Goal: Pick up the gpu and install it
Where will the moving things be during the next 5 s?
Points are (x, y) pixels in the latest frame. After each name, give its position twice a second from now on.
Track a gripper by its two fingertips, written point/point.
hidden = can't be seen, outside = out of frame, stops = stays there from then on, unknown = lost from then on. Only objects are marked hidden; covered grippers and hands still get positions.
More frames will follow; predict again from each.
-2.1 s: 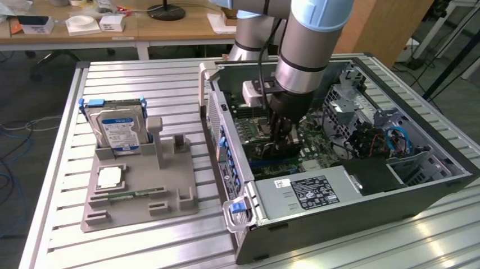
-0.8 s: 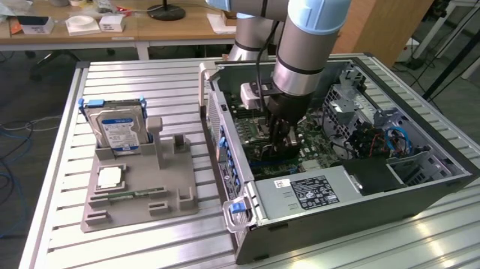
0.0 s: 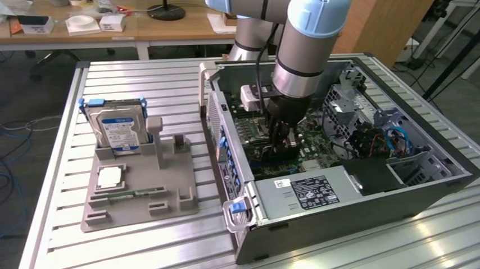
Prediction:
gripper: (271, 151)/(273, 156) (270, 149)/(273, 157) (271, 145)/(275, 155) (273, 138)/(277, 148) (273, 139)/(276, 147) (275, 142)/(275, 143) (275, 143)/(275, 143) (275, 143)/(275, 143) (275, 143)/(275, 143) (275, 144)/(275, 144) (274, 147)/(274, 147)

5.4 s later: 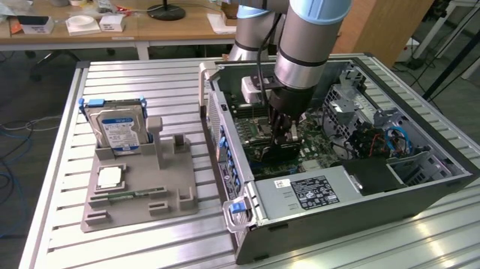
gripper: (274, 149)/(274, 149) (274, 146)/(274, 146) (273, 141)/(273, 141) (269, 139)/(269, 139) (264, 137)/(264, 138) (256, 138)/(256, 139) (247, 139)/(247, 139) (242, 140)/(242, 140) (240, 141)/(240, 141) stops

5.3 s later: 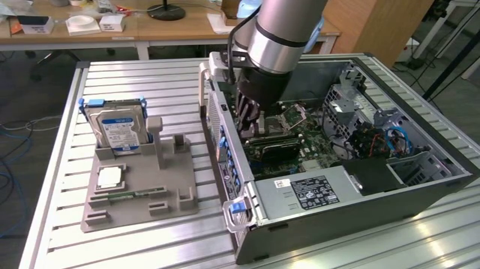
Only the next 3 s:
gripper: (239, 144)/(239, 144) (239, 145)/(239, 145) (239, 144)/(240, 144) (242, 143)/(242, 143) (246, 141)/(246, 141) (252, 140)/(252, 140) (257, 139)/(257, 139)

